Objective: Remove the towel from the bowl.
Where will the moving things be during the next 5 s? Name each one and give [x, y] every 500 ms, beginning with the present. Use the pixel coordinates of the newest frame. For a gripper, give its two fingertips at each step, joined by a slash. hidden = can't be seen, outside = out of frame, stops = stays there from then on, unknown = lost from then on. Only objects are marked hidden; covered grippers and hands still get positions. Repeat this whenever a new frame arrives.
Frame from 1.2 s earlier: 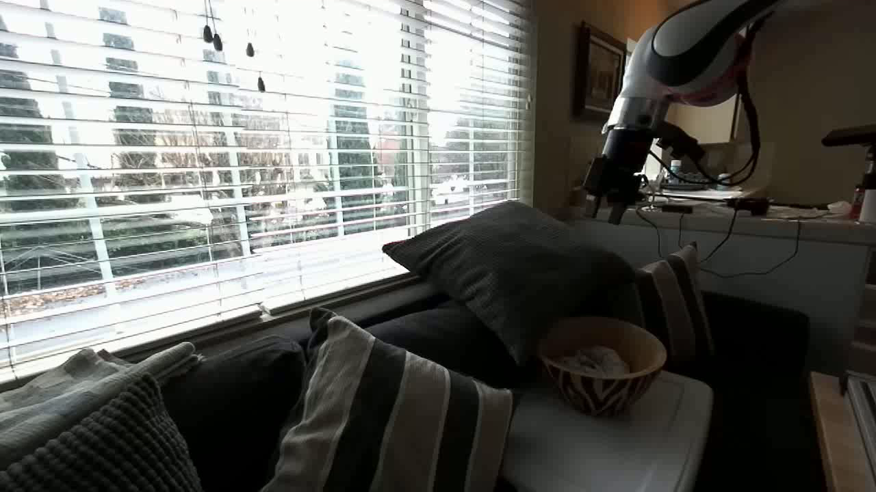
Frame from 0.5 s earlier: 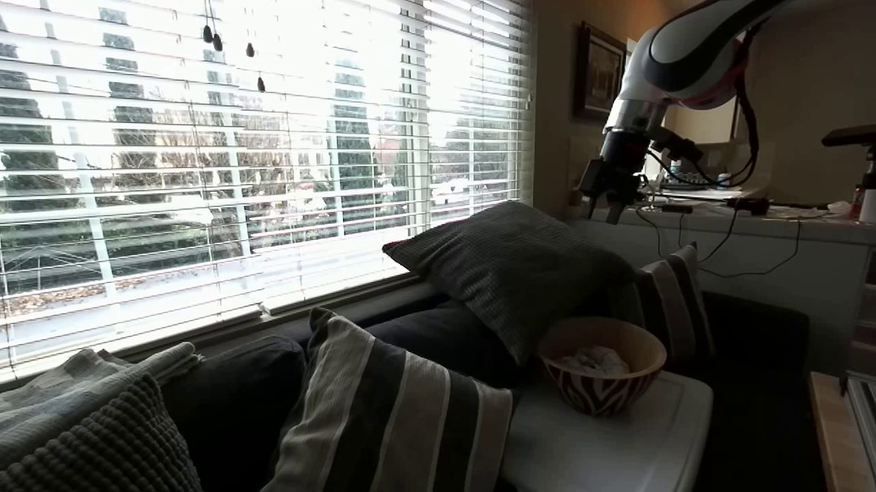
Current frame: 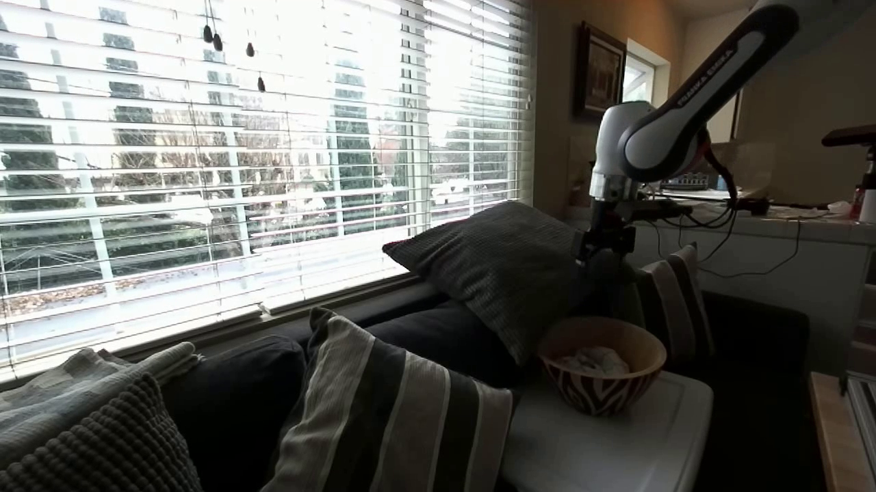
white checked towel: [594, 368] [594, 368] [594, 368] [595, 368] [596, 369] [597, 370] [607, 350] [600, 312] [547, 267] [486, 245] [436, 240]
gripper: [613, 269]/[584, 275] [621, 314]/[591, 324] [623, 347]/[593, 359] [616, 369]/[586, 380] [599, 382]/[585, 386] [598, 382]/[594, 383] [615, 341]/[611, 342] [616, 289]/[612, 289] [570, 241]/[566, 241] [495, 210]/[492, 209] [449, 215]/[446, 214]

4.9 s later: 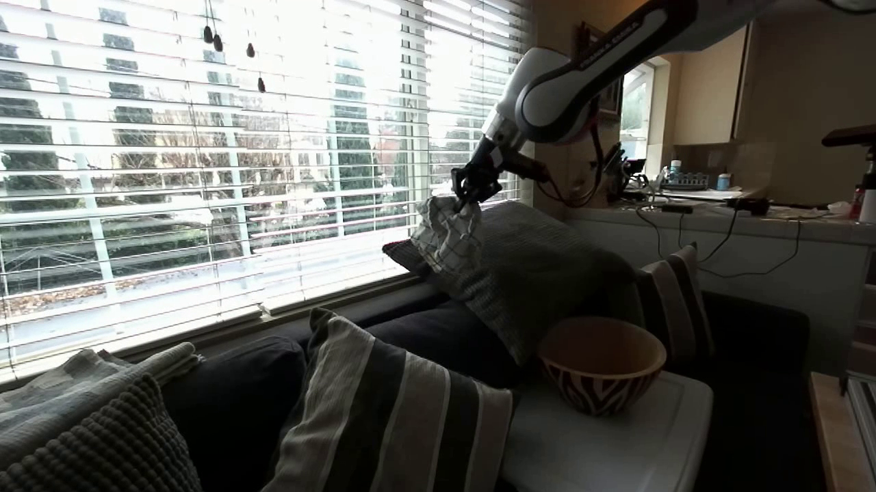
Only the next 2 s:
white checked towel: [446, 238] [414, 254] [401, 310] stops
gripper: [461, 213]/[458, 213] [420, 227]/[417, 226] [416, 238]/[398, 237] [466, 232]/[434, 236] [544, 236]/[516, 249]

